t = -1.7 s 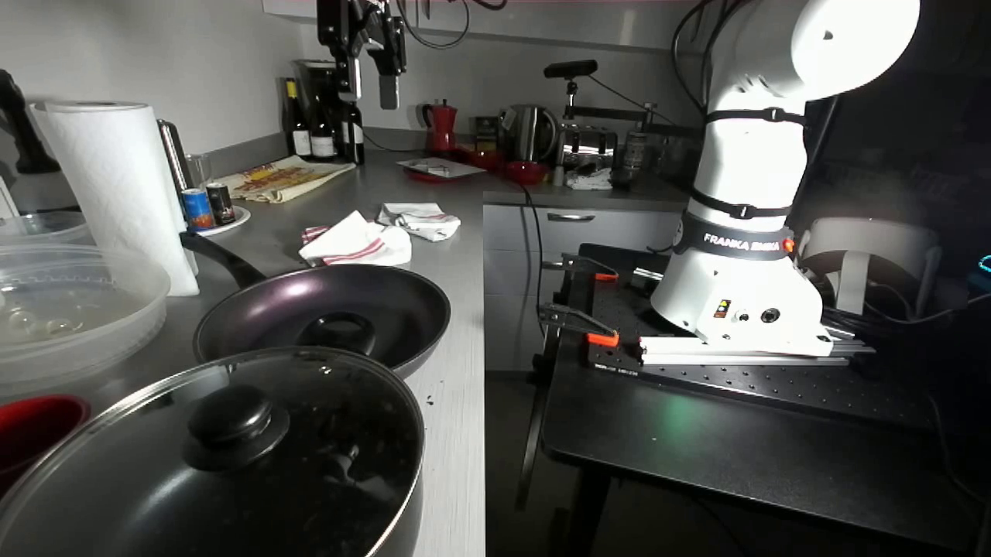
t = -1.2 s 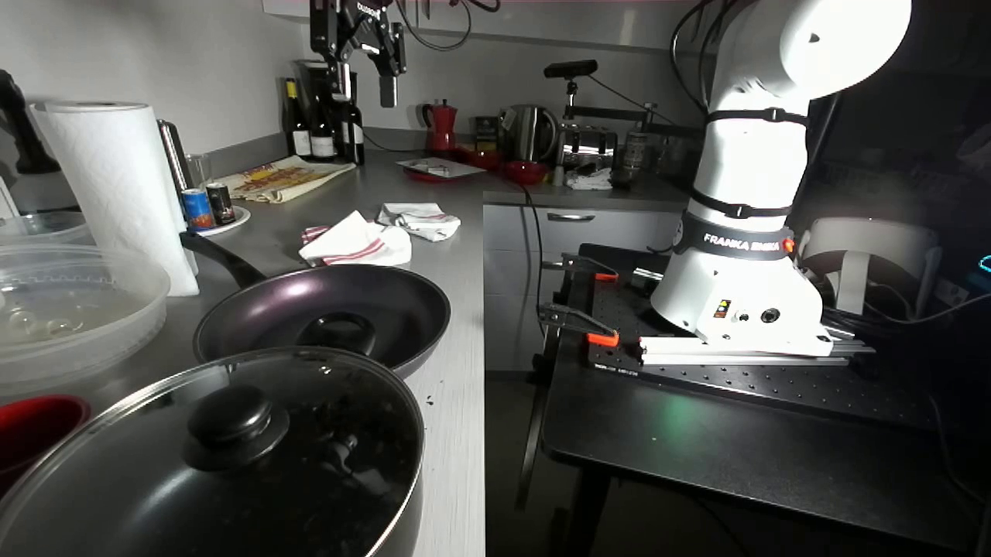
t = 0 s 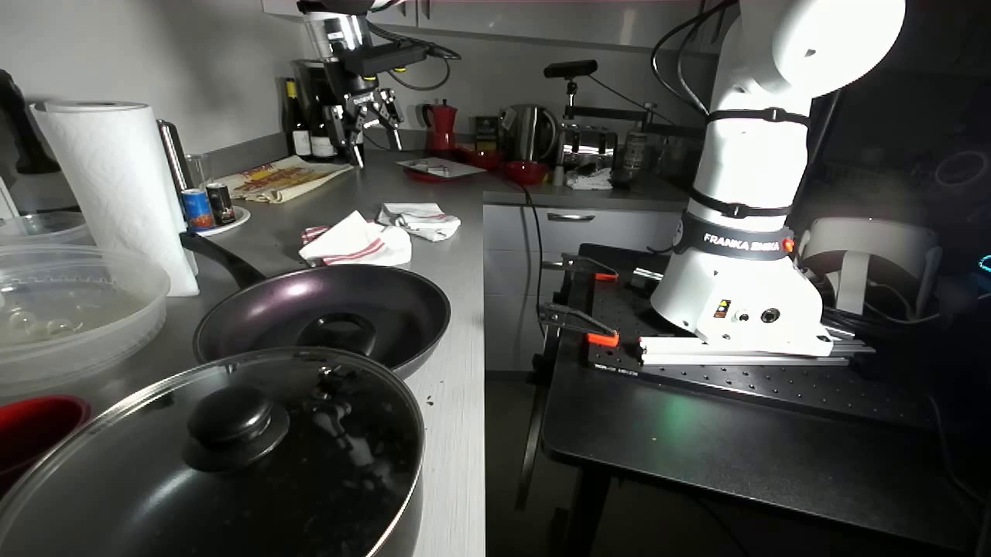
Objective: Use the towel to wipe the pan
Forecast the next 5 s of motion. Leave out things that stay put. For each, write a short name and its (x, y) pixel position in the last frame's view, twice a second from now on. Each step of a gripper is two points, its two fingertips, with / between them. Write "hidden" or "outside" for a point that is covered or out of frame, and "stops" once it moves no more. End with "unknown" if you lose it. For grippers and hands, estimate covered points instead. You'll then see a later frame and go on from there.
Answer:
white towel with red stripes: (356, 243) (356, 243) (356, 243) (356, 243) (356, 243) (356, 243) (356, 244) (355, 245) (355, 243) (357, 220) (362, 195)
gripper: (395, 150)/(361, 167) (416, 125)/(395, 149) (415, 139)/(403, 163) (393, 166)/(387, 188) (372, 194)/(372, 211) (373, 214)/(376, 229) (374, 232)/(377, 244) (374, 240)/(375, 243) (372, 236)/(372, 238) (375, 199)/(375, 202) (384, 169)/(385, 171)

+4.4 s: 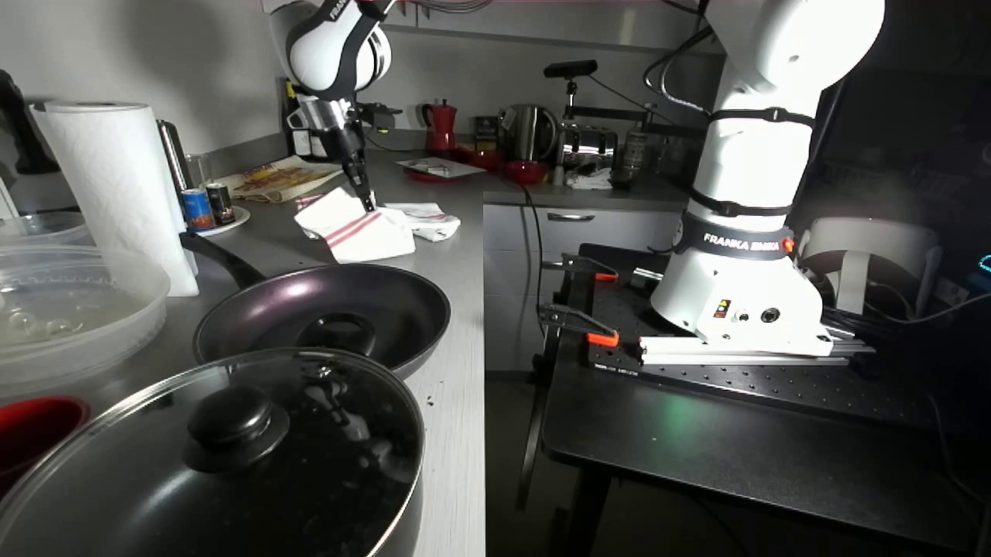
white towel with red stripes: (356, 227) (362, 194) (362, 200) (358, 236) (364, 261) (375, 281) (384, 294) (386, 290) (384, 288) (373, 291) (355, 304)
dark frying pan: (319, 319) (319, 319) (319, 319) (319, 319) (319, 319) (319, 319) (323, 318) (339, 313) (350, 311) stops
gripper: (373, 208)/(373, 211) (383, 172)/(384, 174) (382, 176)/(384, 179) (376, 205)/(380, 210) (379, 232)/(383, 238) (389, 259)/(393, 264) (402, 272)/(406, 276) (400, 269)/(403, 274) (396, 279)/(398, 283) (382, 283)/(385, 288) (363, 294)/(367, 300)

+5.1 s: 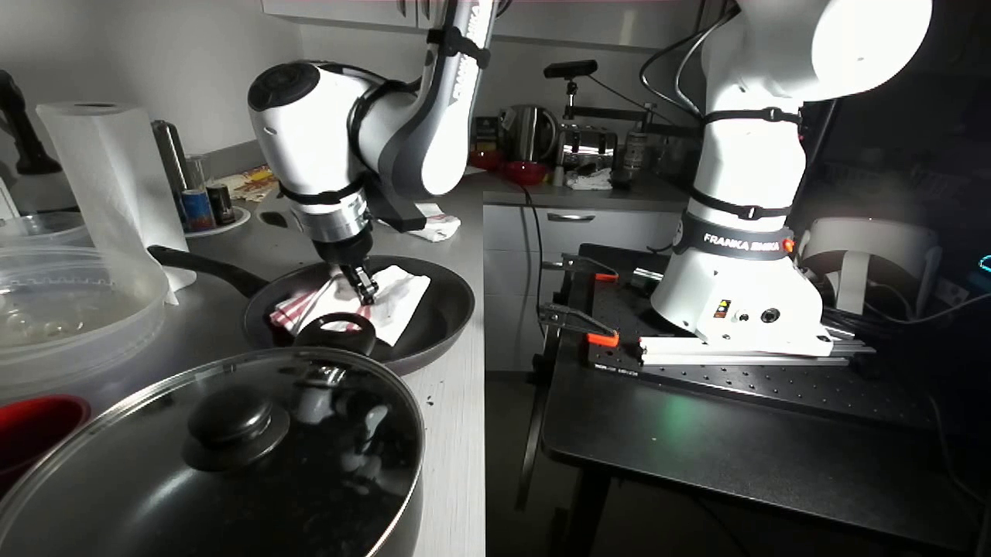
white towel with red stripes: (353, 306) (349, 319) (353, 326) (357, 330) (360, 331) (363, 336) (369, 330) (377, 318) (385, 306) (387, 314) (386, 328)
gripper: (361, 296)/(365, 302) (352, 313)/(357, 319) (356, 334)/(363, 340) (356, 331)/(362, 337) (357, 330)/(363, 336) (360, 339)/(367, 344) (369, 352)/(377, 356) (370, 343)/(377, 347) (385, 303)/(391, 308) (393, 294)/(398, 299) (382, 319)/(389, 323)

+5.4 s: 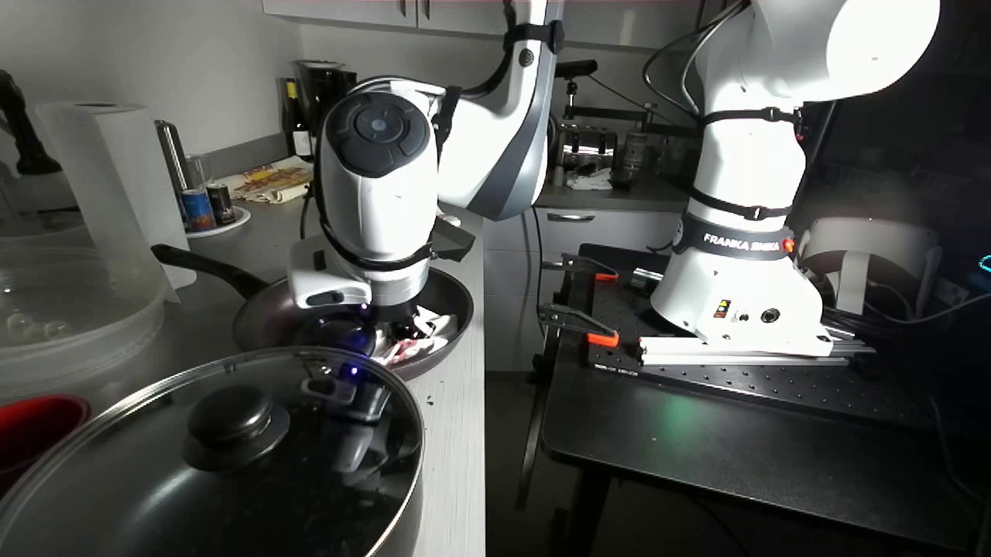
white towel with red stripes: (386, 339) (380, 329) (373, 299) (374, 313) (374, 327) (374, 339) (371, 324) (367, 312) (362, 311) (368, 282) (376, 248)
gripper: (379, 340)/(387, 345) (375, 328)/(382, 333) (378, 291)/(382, 297) (373, 297)/(377, 303) (361, 331)/(368, 336) (367, 348)/(375, 353) (366, 326)/(373, 331) (372, 303)/(377, 308) (365, 305)/(370, 311) (359, 264)/(362, 270) (376, 214)/(377, 219)

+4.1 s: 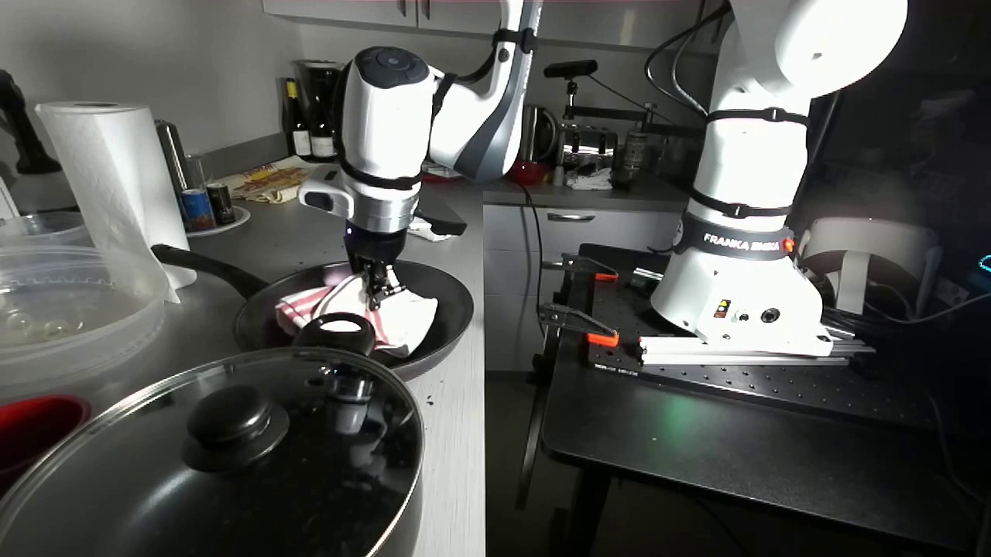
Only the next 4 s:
white towel with red stripes: (361, 311) (369, 277) (377, 244) (384, 220) (389, 218) (389, 222) (391, 234) (394, 250) (394, 252)
gripper: (364, 303)/(368, 309) (360, 256)/(363, 262) (380, 210)/(380, 215) (403, 204)/(402, 208) (409, 202)/(407, 204) (413, 195)/(411, 197) (414, 223)/(411, 225) (416, 256)/(413, 258) (414, 253)/(405, 262)

